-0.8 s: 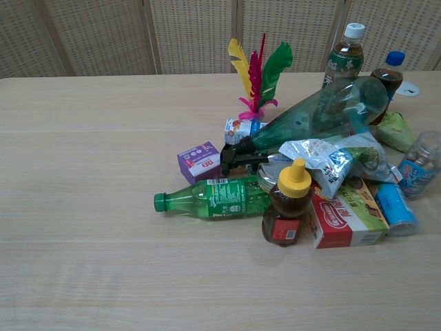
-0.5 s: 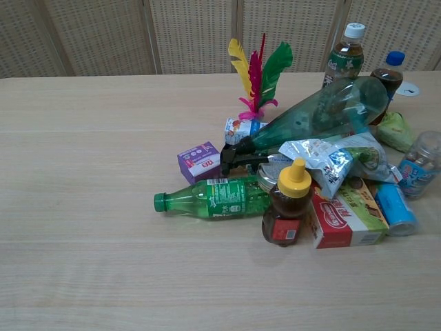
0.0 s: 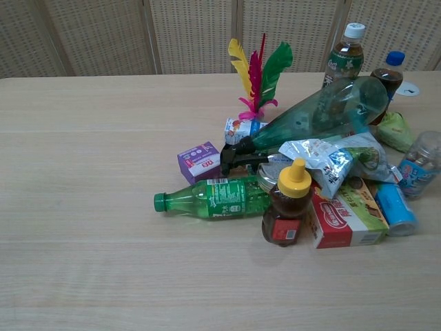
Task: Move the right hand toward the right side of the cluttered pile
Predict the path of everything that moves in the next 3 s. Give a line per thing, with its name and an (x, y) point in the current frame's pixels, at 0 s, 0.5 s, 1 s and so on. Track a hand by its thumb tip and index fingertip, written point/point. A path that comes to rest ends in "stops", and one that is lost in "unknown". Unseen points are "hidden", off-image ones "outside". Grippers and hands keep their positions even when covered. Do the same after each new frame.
clear jar with blue label: (421, 165) (421, 165) (421, 165) (421, 165) (421, 164) (425, 152) (431, 127)
right hand: outside outside outside (431, 187)/(430, 131) (414, 173)/(418, 127) (423, 154)/(431, 131) (437, 128)/(440, 109)

